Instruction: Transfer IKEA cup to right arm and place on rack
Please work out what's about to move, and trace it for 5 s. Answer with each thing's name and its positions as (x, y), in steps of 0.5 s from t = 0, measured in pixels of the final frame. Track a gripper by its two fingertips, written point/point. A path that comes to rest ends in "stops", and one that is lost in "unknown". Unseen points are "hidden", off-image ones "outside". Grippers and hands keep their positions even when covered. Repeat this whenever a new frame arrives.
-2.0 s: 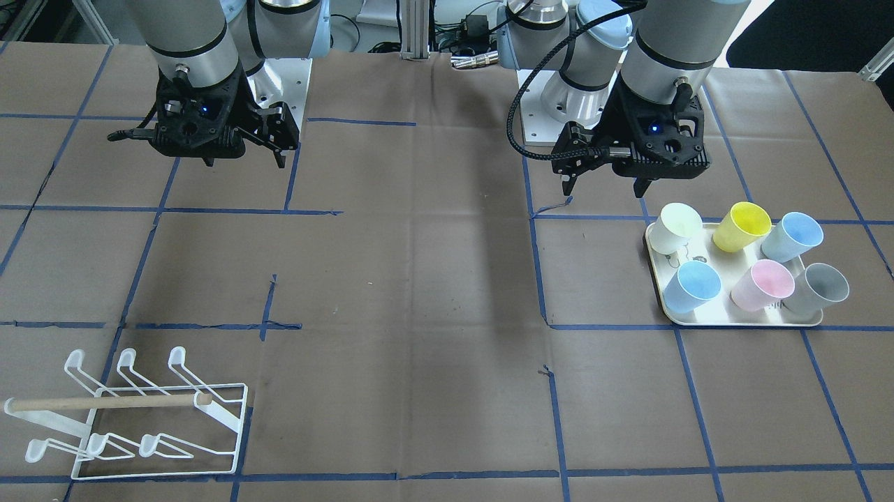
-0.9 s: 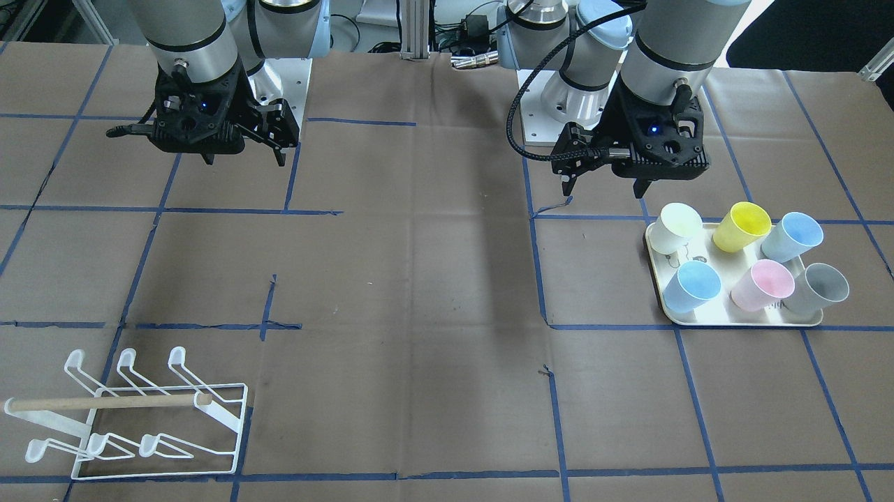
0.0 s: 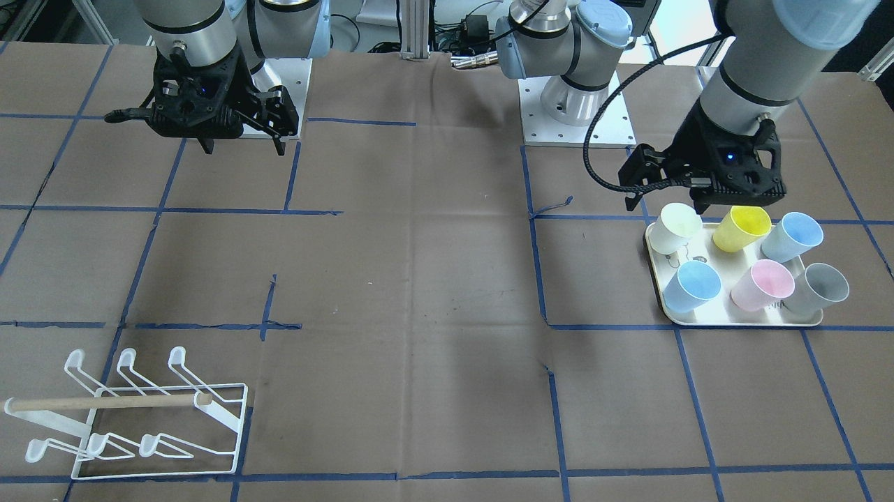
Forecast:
light blue cup: (691, 287) (691, 287) (691, 287) (691, 287) (691, 287) (691, 287) (692, 287) (696, 285) (701, 284) (733, 269) (774, 251)
robot's left gripper: (693, 209)/(631, 206) (747, 225)/(687, 221) (742, 246)/(686, 244) (719, 267)/(668, 265) (703, 277)/(655, 275) (696, 279)/(649, 278) (691, 280)/(651, 278) (678, 281)/(667, 280) (694, 271)/(692, 271) (737, 251)/(736, 251) (783, 223)/(781, 223)
robot's right gripper: (280, 152)/(215, 151) (280, 150)/(216, 149) (287, 150)/(223, 150) (288, 150)/(225, 151) (289, 151)/(225, 151) (289, 151)/(226, 151) (289, 152)/(225, 152) (288, 151)/(225, 151) (294, 150)/(231, 151) (316, 157)/(256, 161) (350, 186)/(294, 194)

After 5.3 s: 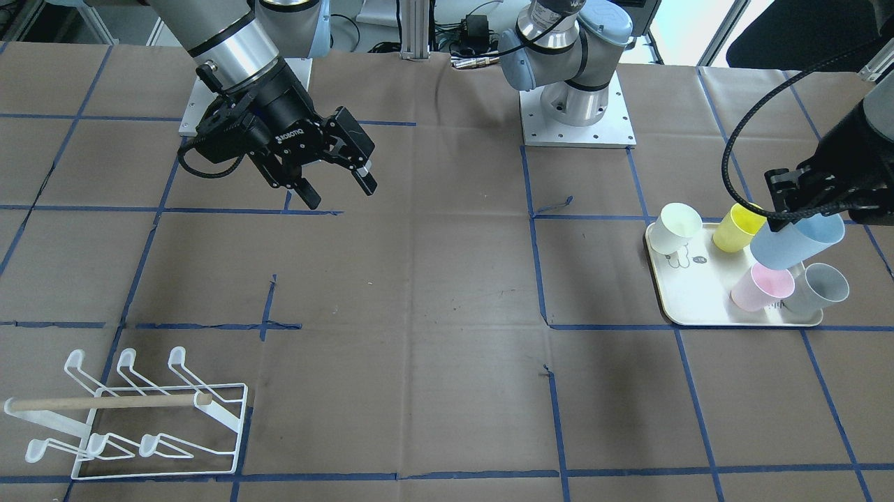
light blue cup: (796, 241) (740, 296) (658, 322) (575, 318) (515, 302) (456, 286) (443, 290) (438, 295) (432, 301) stops
robot's left gripper: (774, 227)/(772, 227) (724, 281)/(722, 281) (649, 306)/(647, 306) (534, 278)/(532, 277) (463, 237)/(462, 235) (445, 258)/(444, 256) (434, 268)/(433, 266) (419, 276)/(417, 275) stops
robot's right gripper: (369, 192)/(319, 204) (391, 180)/(356, 199) (385, 168)/(361, 193) (373, 174)/(357, 203) (357, 189)/(344, 217) (329, 204)/(319, 228) (348, 205)/(336, 231) (368, 225)/(357, 244) (375, 256)/(364, 269) (404, 274)/(389, 284) (418, 281)/(407, 285)

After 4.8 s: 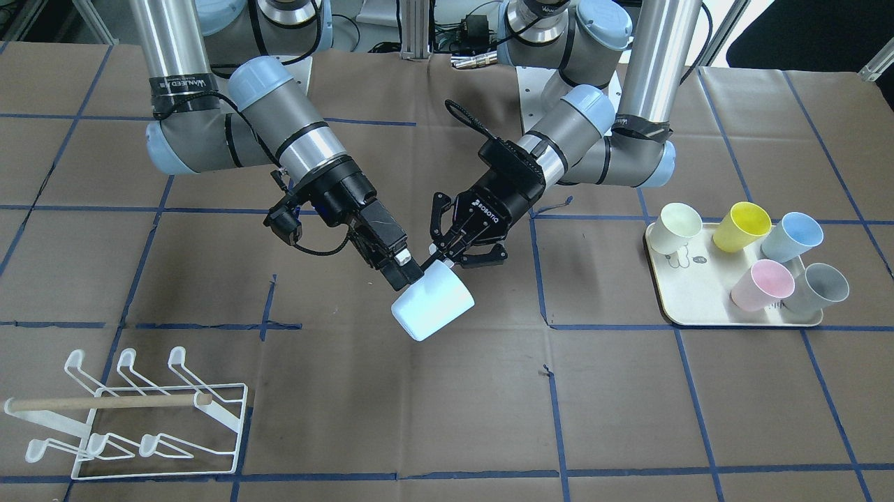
light blue cup: (432, 301) (432, 300) (432, 300) (432, 300) (432, 299) (432, 299) (431, 298) (430, 298) (428, 298) (388, 316) (338, 336)
robot's left gripper: (422, 276)/(421, 275) (422, 275)/(421, 274) (421, 275)/(420, 274) (421, 275)/(420, 274) (421, 275)/(420, 274) (422, 273)/(420, 272) (421, 273)/(420, 272) (432, 279)/(417, 266) (460, 288)/(412, 244) (529, 290)/(472, 248) (609, 291)/(548, 264)
robot's right gripper: (415, 279)/(402, 285) (420, 285)/(410, 287) (424, 301)/(414, 301) (426, 312)/(415, 311) (429, 311)/(418, 310) (434, 311)/(423, 310) (431, 316)/(423, 315) (431, 315)/(423, 315) (429, 315)/(422, 314) (397, 331)/(393, 330) (355, 350)/(349, 353)

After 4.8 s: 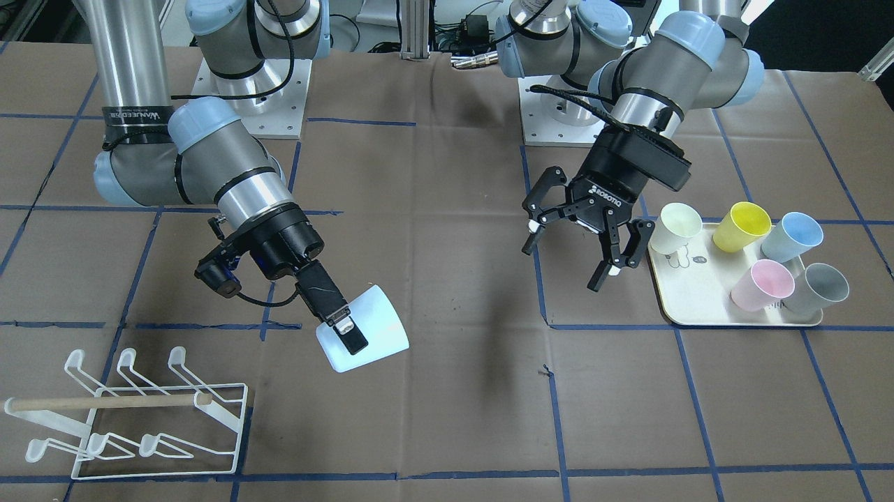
light blue cup: (362, 329) (289, 350) (216, 370) (147, 392) (106, 422) (88, 441) (105, 447) (134, 448) (162, 449) stops
robot's left gripper: (585, 290)/(525, 257) (636, 285)/(575, 268) (633, 243)/(570, 240) (631, 197)/(568, 197) (630, 193)/(568, 192) (661, 197)/(601, 195) (715, 186)/(660, 183) (717, 178)/(666, 176) (697, 188)/(649, 186) (684, 209)/(638, 208) (680, 221)/(636, 219)
robot's right gripper: (364, 347)/(361, 347) (326, 364)/(306, 372) (231, 390)/(191, 396) (141, 409)/(83, 411) (110, 439)/(50, 439) (105, 456)/(48, 454) (120, 461)/(64, 459) (134, 461)/(81, 459) (155, 456)/(91, 454) (159, 451)/(87, 449) (149, 423)/(64, 430)

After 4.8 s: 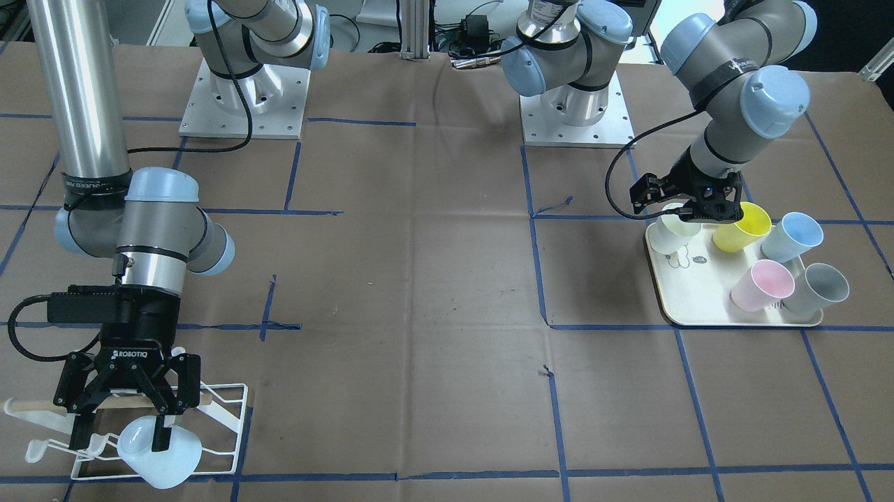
cream white cup: (675, 229) (675, 229) (675, 229) (678, 227) (741, 212) (762, 243) (765, 291) (713, 300) (642, 295) (570, 289) (516, 284)
robot's left gripper: (679, 218)/(635, 216) (679, 222)/(638, 221) (669, 224)/(645, 223) (674, 219)/(672, 219) (724, 200)/(722, 200) (773, 206)/(770, 205) (749, 270)/(747, 269) (699, 309)/(696, 308) (624, 309)/(622, 308) (555, 284)/(553, 282) (479, 255)/(477, 254)
robot's right gripper: (146, 437)/(65, 438) (177, 398)/(87, 415) (243, 346)/(155, 382) (266, 331)/(210, 371) (298, 320)/(263, 358) (306, 318)/(300, 344) (310, 316)/(314, 338) (310, 317)/(317, 337) (311, 318)/(319, 336) (328, 312)/(334, 330) (357, 307)/(357, 323)

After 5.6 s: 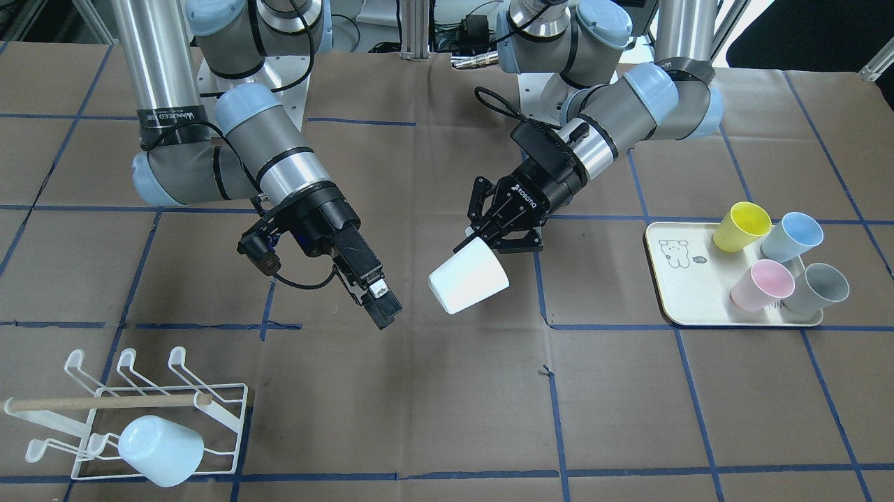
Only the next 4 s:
robot's left gripper: (457, 258)/(456, 257) (461, 266)/(460, 264) (463, 271)/(462, 270) (463, 272)/(462, 270) (462, 271)/(461, 270) (461, 270)/(460, 269) (461, 270)/(460, 268) (461, 269)/(460, 267) (470, 275)/(462, 266)
robot's right gripper: (393, 313)/(388, 323) (396, 310)/(392, 314) (410, 305)/(408, 305) (427, 298)/(423, 298) (444, 298)/(439, 297) (456, 301)/(451, 300) (468, 303)/(461, 302) (475, 304)/(469, 303) (477, 302)/(470, 301)

